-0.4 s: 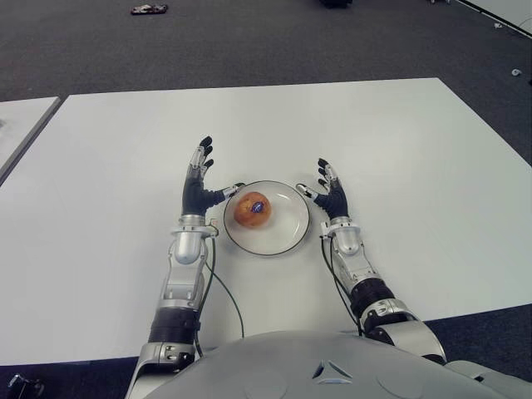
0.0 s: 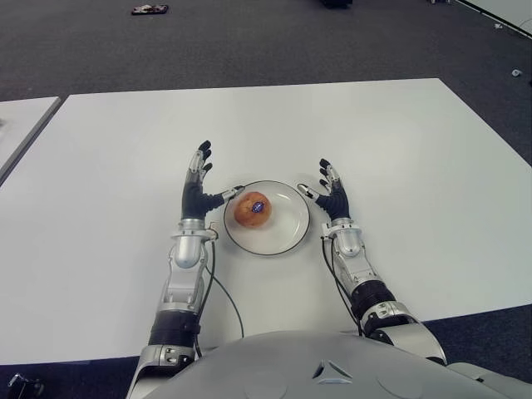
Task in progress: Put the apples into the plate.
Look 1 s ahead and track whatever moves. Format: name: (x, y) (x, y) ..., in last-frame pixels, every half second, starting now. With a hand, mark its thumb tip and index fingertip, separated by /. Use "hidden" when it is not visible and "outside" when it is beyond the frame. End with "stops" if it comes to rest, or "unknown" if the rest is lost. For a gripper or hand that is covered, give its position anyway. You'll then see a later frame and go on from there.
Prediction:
left robot hand: (243, 187)/(208, 142) (231, 185)/(194, 142) (211, 176)/(169, 140)

